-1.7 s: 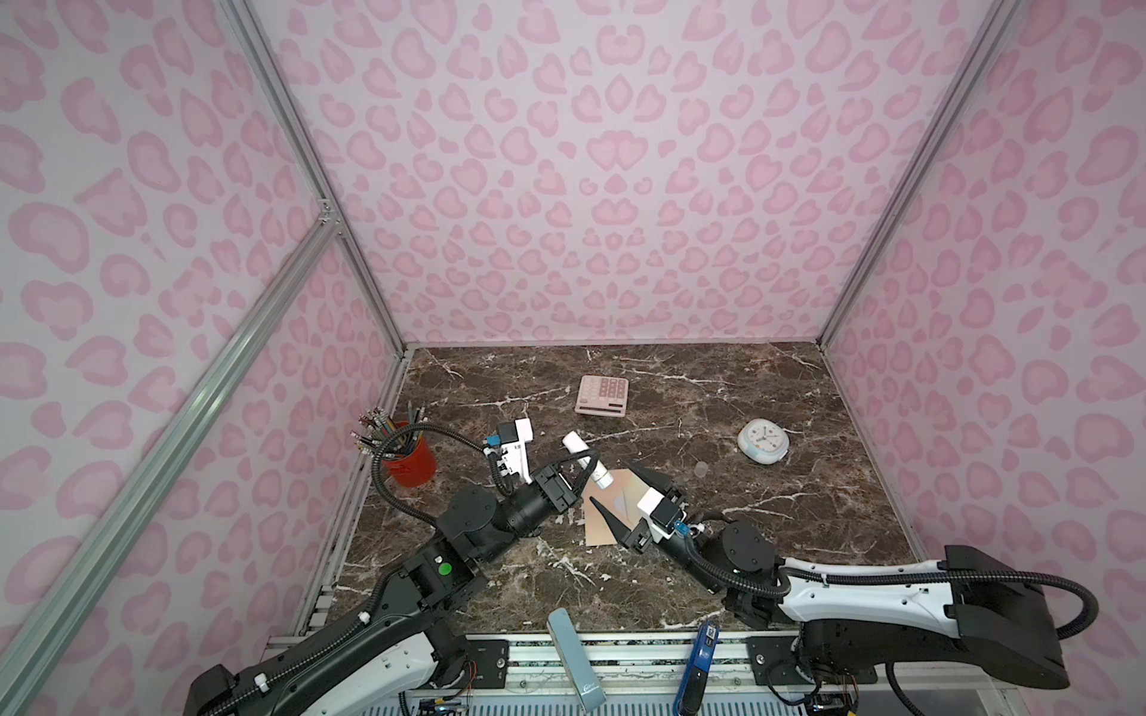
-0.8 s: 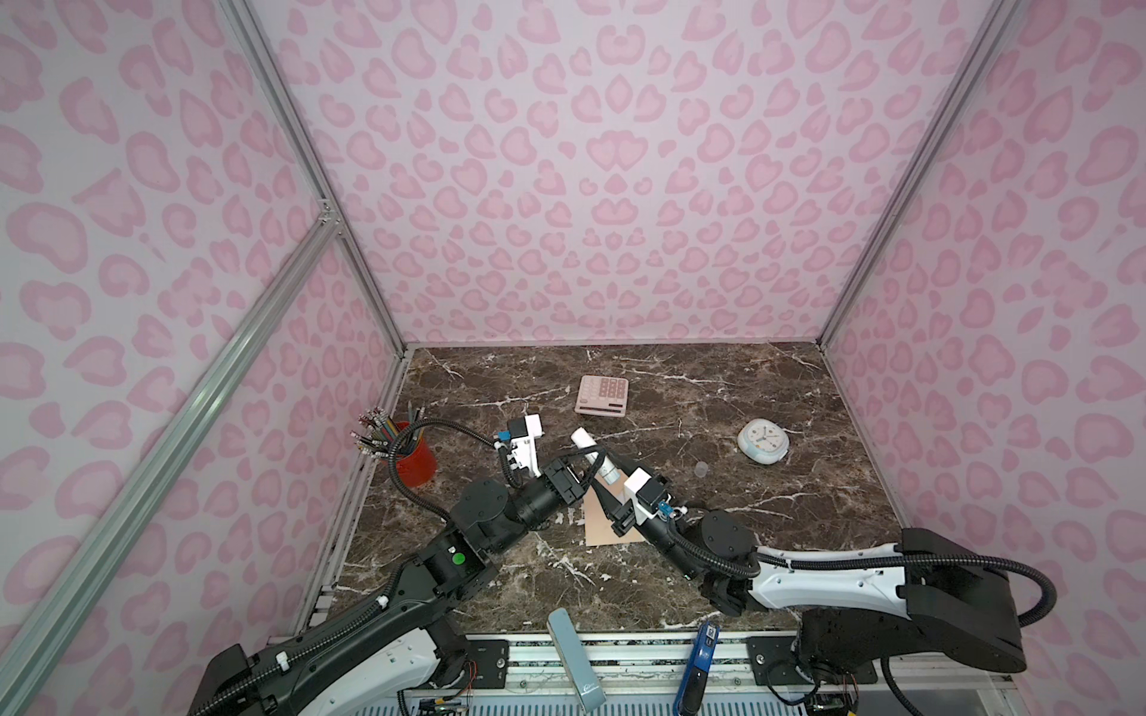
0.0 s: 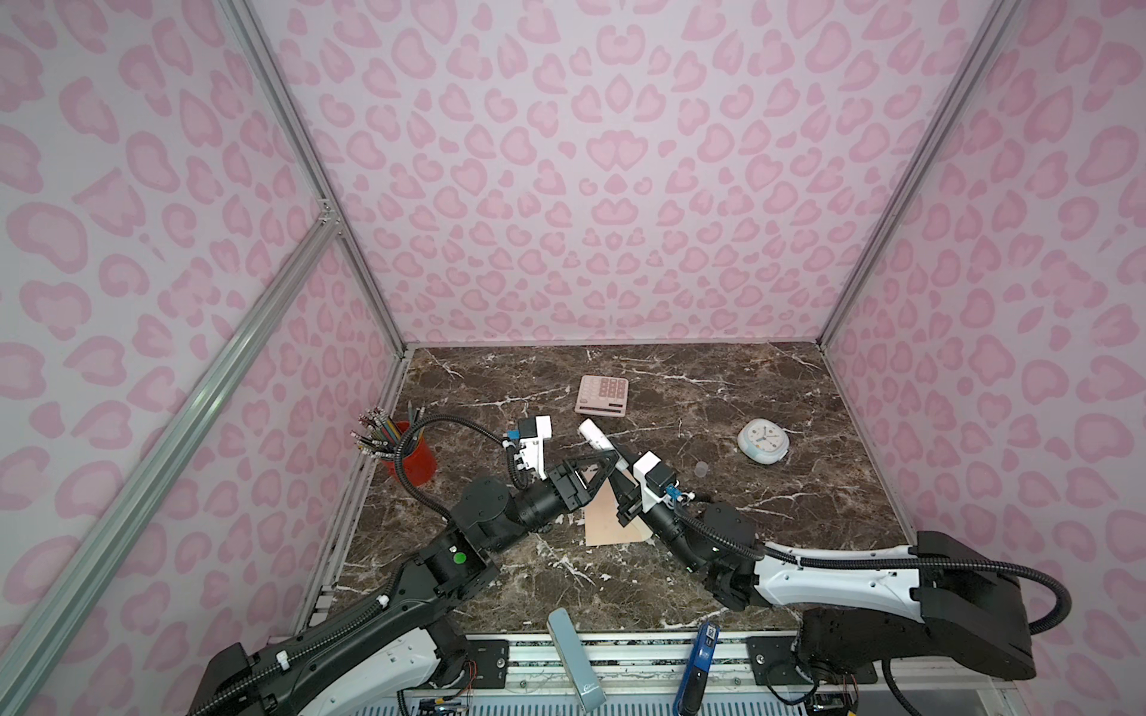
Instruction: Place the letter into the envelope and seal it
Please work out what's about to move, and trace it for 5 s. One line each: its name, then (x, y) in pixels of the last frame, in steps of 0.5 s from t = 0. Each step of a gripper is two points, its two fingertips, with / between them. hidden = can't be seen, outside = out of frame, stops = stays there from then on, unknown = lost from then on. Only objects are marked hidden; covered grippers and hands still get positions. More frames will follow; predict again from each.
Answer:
white glue stick: (603, 447) (605, 462) (607, 474) (609, 476) (611, 477) (618, 470) (630, 458) (635, 451) (624, 464) (619, 473) (616, 479)
robot's left gripper: (610, 459)/(617, 455) (600, 454)/(608, 450) (605, 455)/(609, 452) (606, 456)/(610, 454) (608, 457)/(612, 455) (607, 459)/(614, 454) (544, 456)/(569, 453) (547, 473)/(577, 471) (570, 497)/(583, 495) (589, 508)/(590, 508) (594, 514)/(595, 513)
robot's right gripper: (602, 452)/(611, 445) (604, 470)/(611, 461) (604, 482)/(611, 473) (598, 487)/(610, 471) (599, 484)/(612, 467) (604, 476)/(610, 467) (626, 460)/(634, 454) (630, 454)/(639, 451) (619, 475)/(629, 473) (613, 491)/(623, 491) (603, 493)/(612, 493)

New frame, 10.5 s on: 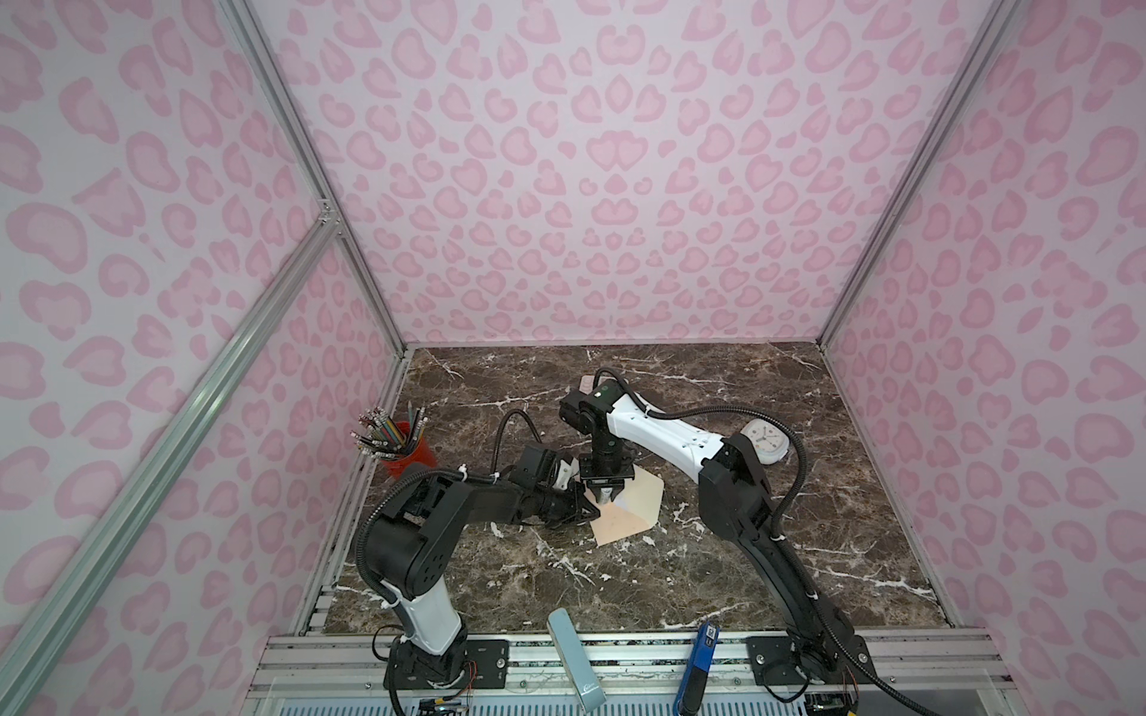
white glue stick: (607, 483) (607, 485) (613, 481) (621, 474) (611, 473) (610, 476) (608, 480) (607, 483) (609, 473) (614, 461) (628, 451)
robot's right gripper: (600, 501)/(609, 500) (603, 504)/(613, 503) (610, 506)/(619, 505) (614, 491)/(624, 490) (604, 489)/(614, 489) (599, 494)/(609, 494) (599, 500)/(609, 499) (603, 501)/(612, 501) (605, 499)/(614, 499) (602, 474)/(612, 474) (615, 468)/(624, 469)

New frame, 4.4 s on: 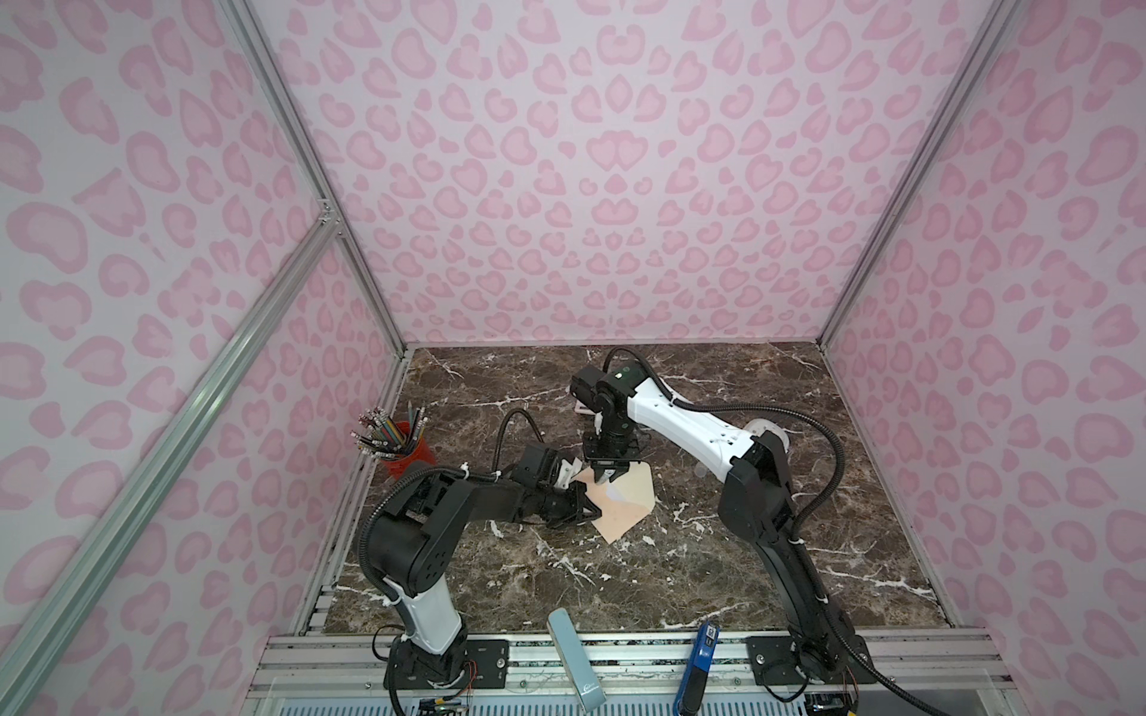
white glue stick: (611, 464) (625, 453) (639, 443) (659, 435) (655, 430) (621, 436) stops
robot's left gripper: (599, 517)/(600, 517) (597, 514)/(599, 514) (602, 491)/(607, 489) (597, 468)/(610, 463) (580, 443)/(599, 437) (572, 441)/(590, 433) (590, 426)/(606, 415) (611, 420)/(623, 411) (620, 419)/(626, 413) stops
robot's right gripper: (598, 480)/(608, 480) (611, 470)/(621, 471) (625, 455)/(633, 457) (647, 437)/(655, 439) (641, 432)/(649, 434) (613, 436)/(622, 434) (613, 429)/(622, 425) (612, 432)/(621, 428) (610, 433)/(619, 428) (609, 443)/(622, 436) (628, 464)/(641, 455)

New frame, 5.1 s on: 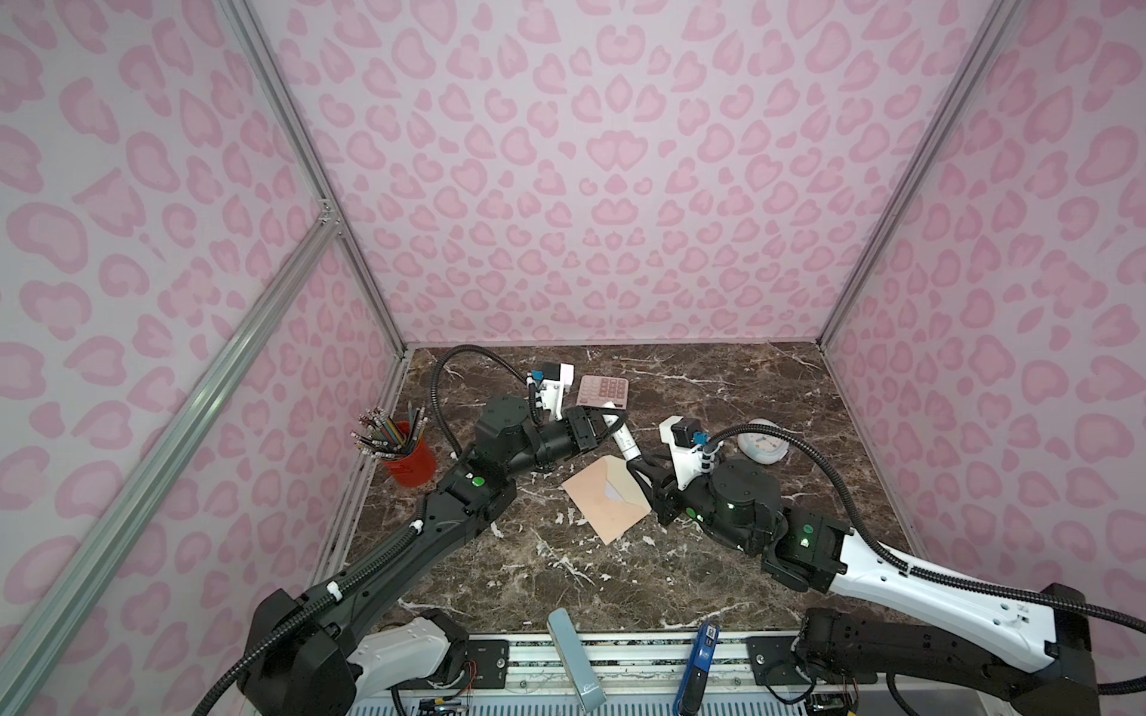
white glue stick: (621, 433) (624, 432) (627, 432) (629, 430) (614, 436) (579, 456) (576, 483) (578, 496) stops
robot's left gripper: (622, 419)/(627, 415) (629, 426)/(634, 423) (633, 429)/(642, 424) (636, 429)/(643, 426) (631, 429)/(637, 427) (582, 455)/(591, 452) (576, 484)/(584, 480) (580, 489)/(588, 485) stops
robot's right gripper: (628, 464)/(641, 455) (626, 462)/(637, 455) (629, 456)/(637, 452) (630, 453)/(638, 449) (629, 460)/(644, 452) (659, 444)/(673, 442) (652, 459)/(663, 460) (645, 465)/(658, 467) (640, 467)/(651, 469) (636, 471)/(646, 473) (622, 477)/(632, 479)

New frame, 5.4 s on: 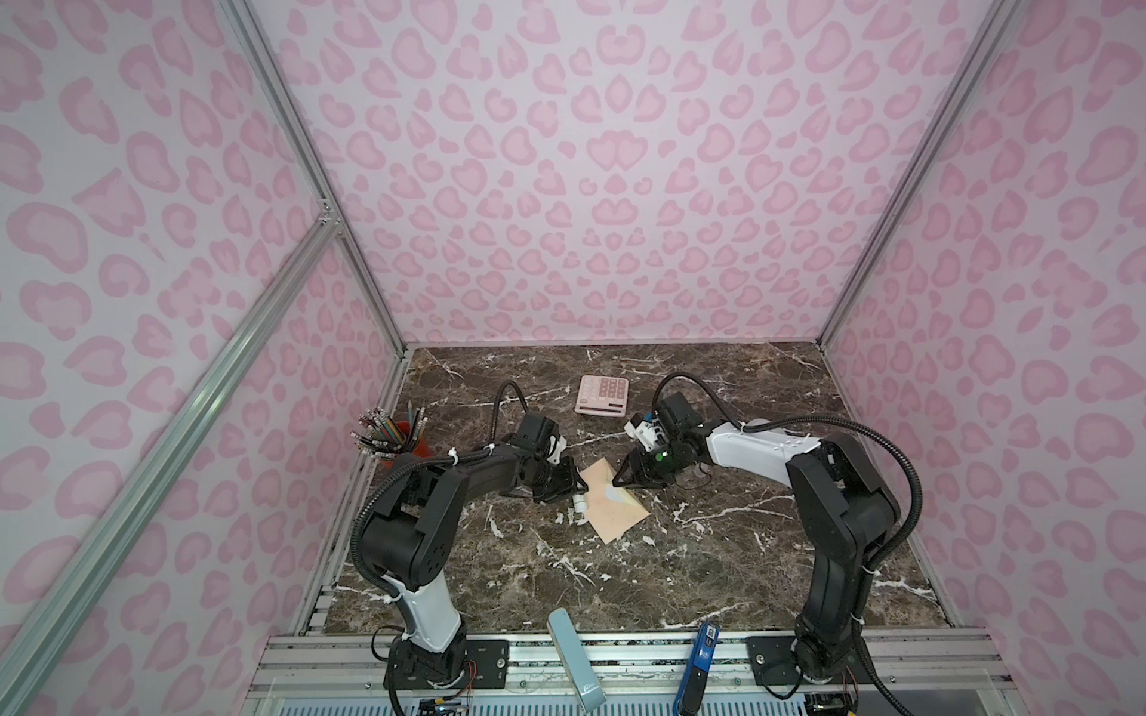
robot's right gripper: (614, 483)/(626, 486) (610, 484)/(620, 487) (613, 487)/(613, 487) (610, 495)/(610, 495) (610, 497)/(611, 497) (609, 499)/(611, 498) stops

